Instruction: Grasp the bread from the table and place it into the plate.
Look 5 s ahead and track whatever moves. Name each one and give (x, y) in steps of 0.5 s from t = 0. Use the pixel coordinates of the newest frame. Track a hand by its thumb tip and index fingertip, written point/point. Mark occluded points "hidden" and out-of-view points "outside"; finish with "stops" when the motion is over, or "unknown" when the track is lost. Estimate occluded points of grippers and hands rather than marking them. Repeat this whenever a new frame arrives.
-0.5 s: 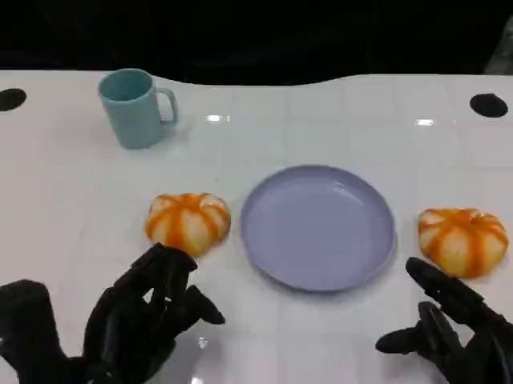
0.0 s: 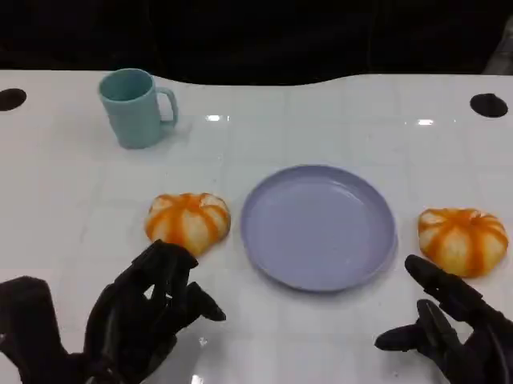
orange-striped round bread: (188, 225) (188, 225) (188, 225) (188, 225) (188, 225) (188, 225) (190, 225) (195, 204) (233, 193) (279, 184) (314, 182)
left black robot hand: (224, 318)/(196, 263) (220, 292)/(207, 231) (216, 266)/(218, 199) (198, 256)/(215, 171) (203, 249)/(213, 182) (204, 247)/(215, 194) (206, 243)/(215, 198) (215, 223)/(210, 183) (247, 215)/(246, 174) (285, 211)/(293, 167) (314, 210)/(330, 166)

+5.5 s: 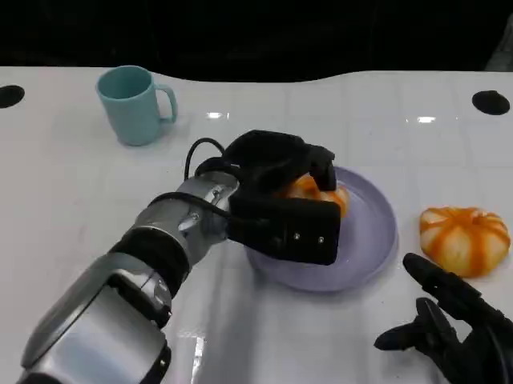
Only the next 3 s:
orange-striped round bread: (309, 202) (329, 241) (326, 246) stops
left black robot hand: (311, 226)/(329, 188) (311, 216)/(332, 166) (309, 183)/(324, 137) (292, 175)/(298, 129) (270, 231)/(264, 179) (248, 286)/(231, 230) (231, 330)/(204, 270)

